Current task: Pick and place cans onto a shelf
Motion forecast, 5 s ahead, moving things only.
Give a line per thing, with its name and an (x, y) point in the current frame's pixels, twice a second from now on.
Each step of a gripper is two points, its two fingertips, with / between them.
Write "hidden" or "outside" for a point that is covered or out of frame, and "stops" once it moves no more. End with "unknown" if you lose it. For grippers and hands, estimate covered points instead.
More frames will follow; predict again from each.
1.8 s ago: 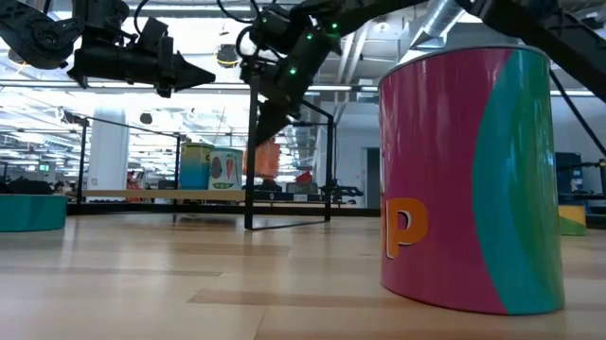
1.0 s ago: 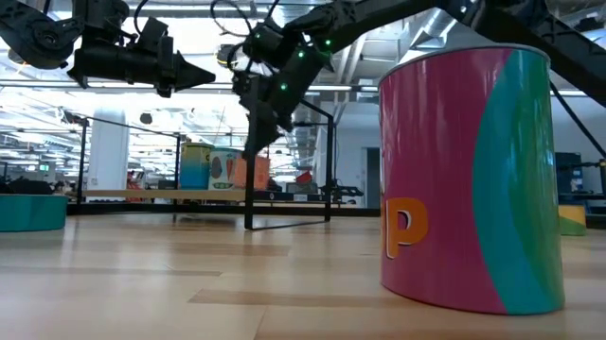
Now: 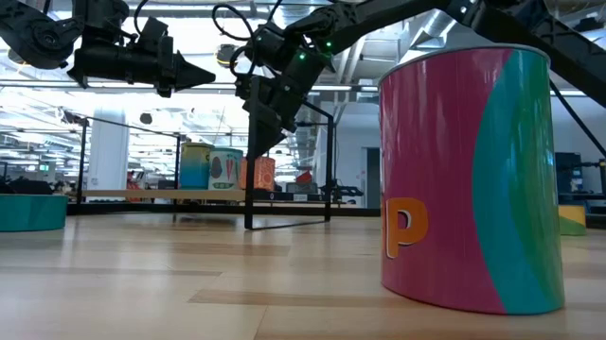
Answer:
robot's left gripper: (215, 78)/(215, 78) (215, 78)/(215, 78) (216, 84)/(216, 84) (225, 78)/(225, 78) (188, 107)/(188, 107) (108, 117)/(108, 113) (72, 159)/(68, 155) (68, 167)/(61, 165) (63, 168)/(54, 166) (38, 183)/(25, 183) (9, 207)/outside
robot's right gripper: (247, 159)/(250, 159) (242, 138)/(247, 138) (290, 74)/(290, 74) (365, 83)/(365, 83) (389, 90)/(389, 90) (397, 78)/(397, 78) (397, 68)/(398, 68) stops

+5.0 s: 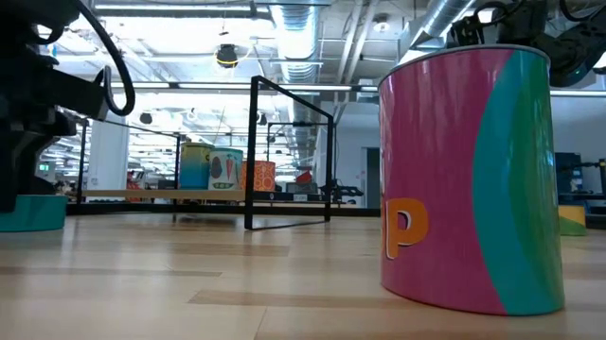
short teal can: (26, 212) (147, 157) (227, 144) (244, 155) (250, 167) (251, 180) (255, 180) (256, 180) (262, 180) stops
robot's left gripper: (9, 208)/outside (136, 150)/(136, 150) (232, 134)/(232, 134) (244, 147)/(244, 147) (247, 166)/(247, 166) (252, 155)/(251, 154) (223, 112)/(223, 112) (223, 161)/(223, 161) (238, 173)/(238, 173) (248, 165)/(248, 165) (241, 156)/(241, 156)

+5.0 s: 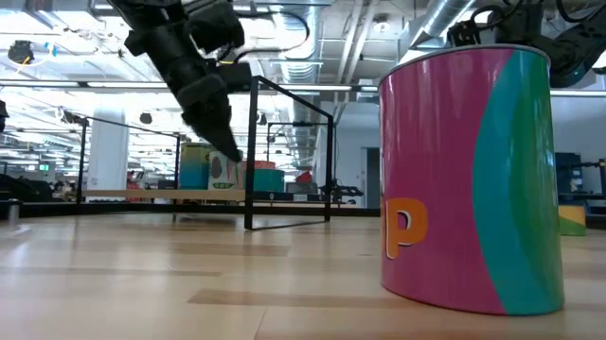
short teal can: (264, 180) (273, 181) (280, 182) (286, 182) stops
robot's left gripper: (239, 159)/(239, 159) (253, 188)/(253, 188) (267, 180)/(267, 180) (279, 172)/(279, 172) (281, 170)/(281, 170) (284, 166)/(284, 166) (276, 95)/(276, 95) (244, 57)/(244, 57) (234, 65)/(234, 65) (234, 61)/(234, 61) (235, 57)/(235, 57)
robot's right gripper: (393, 73)/(394, 73) (393, 73)/(394, 73) (393, 73)/(394, 73) (393, 73)/(394, 73) (394, 73)/(394, 73) (394, 73)/(394, 73) (393, 78)/(393, 78) (382, 86)/(382, 86) (394, 80)/(394, 81) (398, 38)/(394, 49) (429, 47)/(403, 92)

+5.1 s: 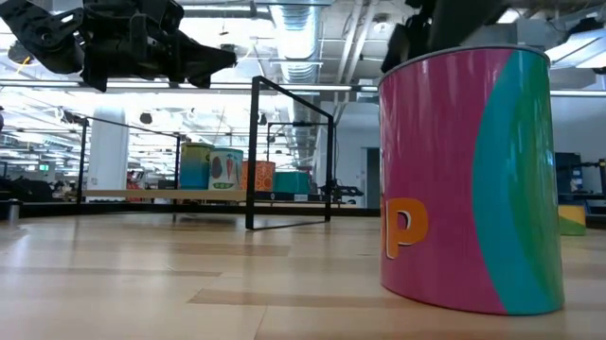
tall pink and green can: (469, 179) (469, 179) (472, 179) (478, 179) (483, 179) (485, 179) (483, 170) (554, 165) (578, 168) (580, 166) (270, 115)
robot's right gripper: (438, 50)/(408, 100) (425, 63)/(394, 115) (420, 77)/(403, 108) (428, 70)/(404, 113) (443, 77)/(423, 110) (459, 66)/(432, 110) (428, 109)/(411, 135) (453, 102)/(428, 139) outside/(468, 85) (489, 126)/(467, 154) (278, 91)/(279, 94)

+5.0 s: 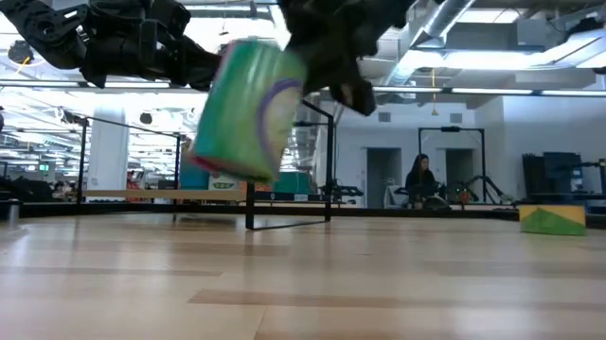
tall pink and green can: (247, 111) (198, 165) (200, 184) (201, 186) (201, 186) (201, 186) (201, 186) (199, 177) (197, 165) (195, 152) (194, 155)
robot's left gripper: (239, 66)/(239, 66) (239, 71)/(239, 71) (239, 75)/(239, 75) (237, 73)/(237, 73) (219, 54)/(219, 54) (184, 75)/(182, 73) (205, 111)/(186, 107) (185, 136)/(175, 135) (184, 79)/(183, 79) (203, 111)/(203, 111) (201, 136)/(201, 136)
robot's right gripper: (269, 95)/(271, 97) (227, 142)/(231, 145) (208, 115)/(224, 130) (300, 31)/(300, 33) (346, 80)/(345, 81) (354, 82)/(353, 82) (355, 73)/(354, 73) (354, 68)/(353, 69) (356, 78)/(355, 78) (360, 68)/(360, 68) (361, 72)/(361, 73)

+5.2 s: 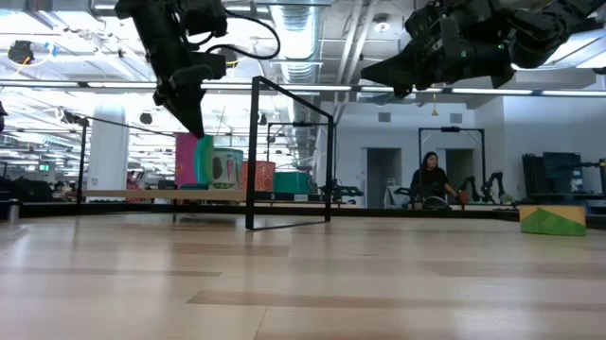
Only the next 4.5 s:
robot's left gripper: (200, 137)/(200, 137) (201, 138)/(201, 138) (200, 138)/(201, 138) (204, 146)/(204, 146) (204, 146)/(205, 145) (205, 137)/(206, 136) (218, 80)/(217, 79) (215, 40)/(215, 40) (215, 49)/(215, 49) (215, 50)/(215, 50)
robot's right gripper: (361, 71)/(360, 72) (361, 71)/(360, 72) (361, 71)/(360, 72) (361, 71)/(360, 72) (361, 71)/(360, 72) (361, 71)/(360, 72) (363, 89)/(363, 89) (490, 108)/(489, 108) outside outside

